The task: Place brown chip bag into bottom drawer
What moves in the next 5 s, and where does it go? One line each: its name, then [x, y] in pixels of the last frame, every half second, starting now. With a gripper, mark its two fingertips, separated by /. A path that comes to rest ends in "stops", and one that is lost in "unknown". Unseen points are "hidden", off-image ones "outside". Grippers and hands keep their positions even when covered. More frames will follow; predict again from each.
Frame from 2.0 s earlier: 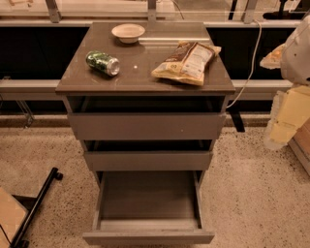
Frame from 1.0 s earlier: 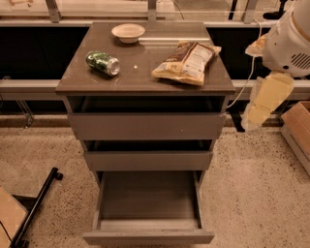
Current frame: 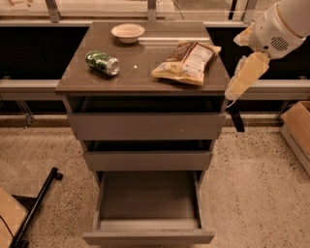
robot gripper: [230, 97]/[234, 41] [219, 98]/[225, 45] [199, 99]/[212, 52] [187, 88]/[204, 49] [180, 82]/[198, 48] [176, 79]/[194, 49] [172, 76]/[189, 50] [176, 74]/[190, 54] [179, 71]/[189, 55] [181, 66]/[186, 56] [184, 62]/[187, 54]

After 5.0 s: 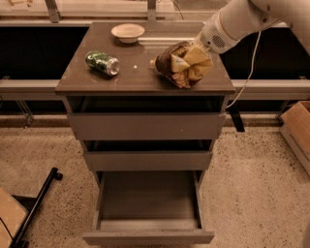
brown chip bag: [182, 64] [194, 69] [217, 77] [232, 89] [220, 107] [207, 126] [199, 136] [197, 142] [193, 158] [187, 171] [182, 184]
robot gripper: [184, 62]/[187, 54] [196, 61]/[199, 51] [220, 62]/[220, 52] [234, 72]/[232, 62] [224, 93]/[222, 83] [213, 114]/[213, 105] [207, 125]/[207, 117] [205, 132]/[205, 124] [203, 147]/[203, 140] [198, 162]/[198, 155] [191, 176]/[192, 170]

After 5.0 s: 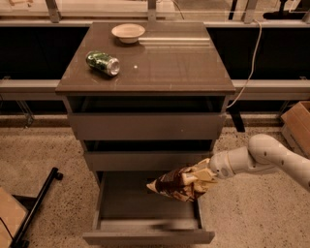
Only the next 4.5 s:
brown chip bag: [182, 184] [180, 186] [178, 189] [176, 192] [174, 195] [173, 197] [172, 199] [171, 201] [170, 202] [170, 213]
robot gripper: [191, 176]/[192, 170] [189, 178]/[190, 171] [187, 181]/[188, 175] [184, 185]/[185, 179] [182, 188]/[183, 183] [180, 191]/[181, 185] [178, 193]/[179, 188] [176, 195]/[178, 189] [173, 196]/[179, 189] [168, 203]/[183, 186]

